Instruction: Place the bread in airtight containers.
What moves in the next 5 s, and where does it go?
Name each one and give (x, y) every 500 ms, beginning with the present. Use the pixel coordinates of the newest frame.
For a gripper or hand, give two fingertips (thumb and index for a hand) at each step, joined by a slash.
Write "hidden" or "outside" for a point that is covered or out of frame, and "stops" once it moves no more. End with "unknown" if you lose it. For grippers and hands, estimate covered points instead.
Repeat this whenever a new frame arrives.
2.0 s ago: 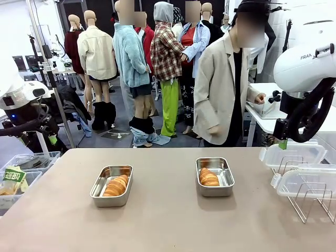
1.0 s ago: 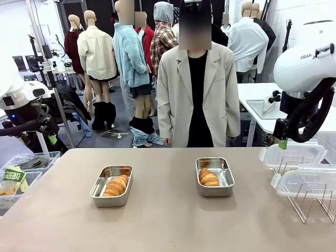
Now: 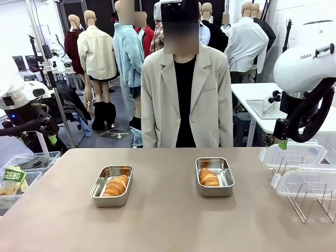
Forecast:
clear plastic lid: (311, 183) (311, 183) (311, 183) (311, 183) (311, 183) (311, 183) (311, 182) (310, 180) (308, 178) (298, 167) (258, 141)
robot's right gripper: (301, 146)/(280, 153) (301, 146)/(280, 153) (301, 146)/(281, 153) (314, 155)/(305, 169) (313, 164)/(319, 181) (300, 170)/(306, 186) (300, 176)/(304, 186) (301, 180)/(301, 182) (300, 179)/(300, 181) (296, 167)/(296, 169) (255, 127)/(256, 129)

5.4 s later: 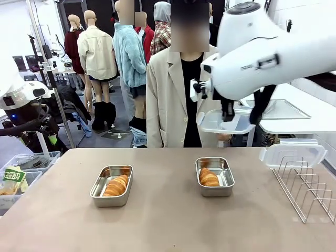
clear plastic lid: (226, 121) (225, 119) (225, 116) (223, 115) (218, 108) (214, 106) (209, 110) (205, 114) (191, 118) (172, 122) (127, 145)
hand on the left: outside outside outside outside outside outside outside outside (181, 113)/(178, 122) (158, 125)/(158, 130) (116, 140)/(110, 147)
hand on the right: (221, 133)/(219, 138) (230, 127)/(224, 131) (240, 120)/(229, 124) (238, 119)/(226, 122) (230, 114)/(220, 116) (225, 112)/(216, 113) (220, 114)/(212, 116) (216, 117)/(208, 119) (202, 127)/(202, 134) (181, 131)/(179, 135) (145, 142)/(147, 149)
robot's right gripper: (221, 122)/(221, 124) (214, 116)/(215, 118) (218, 118)/(218, 120) (236, 108)/(237, 118) (270, 109)/(277, 122) (285, 129)/(293, 141) (289, 134)/(296, 145) stops

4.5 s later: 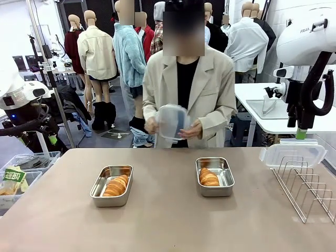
clear plastic lid: (172, 122) (127, 145) (117, 167) (111, 180) stops
hand on the left: (158, 125)/(158, 130) (116, 140)/(110, 147) (105, 164)/(97, 169) (100, 180)/(88, 188) (101, 182)/(92, 192) (104, 185)/(101, 194) (110, 189)/(105, 200) (113, 192)/(107, 202) (119, 171)/(113, 178) (125, 139)/(120, 144) outside
hand on the right: (181, 131)/(179, 135) (145, 142)/(147, 149) (136, 162)/(139, 168) (127, 177)/(132, 184) (120, 182)/(127, 194) (115, 177)/(117, 189) (110, 171)/(109, 183) (109, 171)/(112, 180) (139, 157)/(141, 163) (182, 139)/(182, 141) outside

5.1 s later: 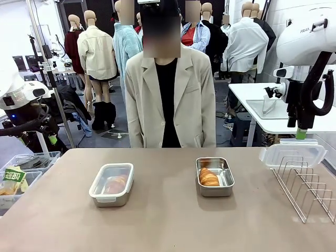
clear plastic lid: (293, 155) (293, 155) (293, 155) (293, 155) (293, 155) (293, 154) (293, 153) (292, 152) (289, 138) (253, 114) (229, 111)
hand on the right: outside outside outside outside outside outside outside outside outside (201, 143)/(200, 147) (216, 126)/(209, 136)
robot's right gripper: (288, 133)/(296, 145) (288, 133)/(296, 145) (287, 136)/(294, 148) (283, 142)/(288, 156) (279, 145)/(283, 159) (279, 147)/(282, 158) (279, 152)/(281, 156) (280, 153)/(280, 154) (278, 140)/(278, 142) (247, 111)/(247, 113) (220, 112)/(221, 113)

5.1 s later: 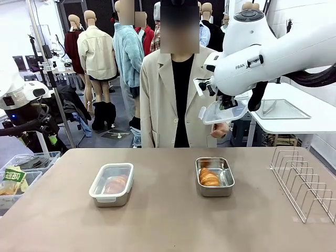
clear plastic lid: (225, 111) (226, 112) (227, 113) (228, 114) (215, 107) (204, 114) (203, 119) (203, 123) (204, 133) (209, 150) (213, 164)
hand on the left: outside outside outside outside outside outside outside outside (188, 130)/(185, 138) (194, 150)/(188, 157) (201, 166)/(191, 172)
hand on the right: (219, 121)/(212, 133) (221, 119)/(214, 130) (223, 117)/(216, 127) (225, 115)/(218, 123) (214, 113)/(208, 117) (206, 117)/(198, 121) (210, 119)/(206, 125) (215, 122)/(214, 129) (219, 130)/(222, 138) (224, 147)/(230, 154) (228, 161)/(237, 168)
robot's right gripper: (220, 112)/(221, 113) (223, 111)/(224, 112) (225, 111)/(227, 114) (263, 105)/(272, 114) (278, 117)/(295, 128) (281, 125)/(297, 135) stops

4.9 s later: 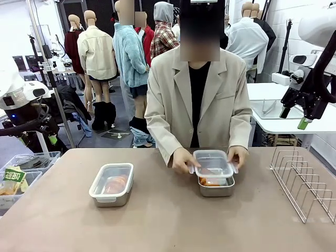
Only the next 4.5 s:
clear plastic lid: (213, 163) (213, 166) (214, 169) (215, 171) stops
hand on the left: (200, 166)/(190, 172) (203, 168)/(197, 174) (206, 169)/(205, 177) (208, 171)/(213, 179) (214, 175)/(216, 185) (219, 178)/(219, 191) (214, 168)/(212, 177) (175, 152)/(172, 156) outside outside
hand on the right: (228, 161)/(237, 167) (226, 165)/(236, 173) (223, 169)/(235, 178) (220, 173)/(234, 183) (214, 164)/(224, 175) (209, 156)/(214, 167) (210, 155)/(216, 165) (218, 149)/(222, 153) outside outside

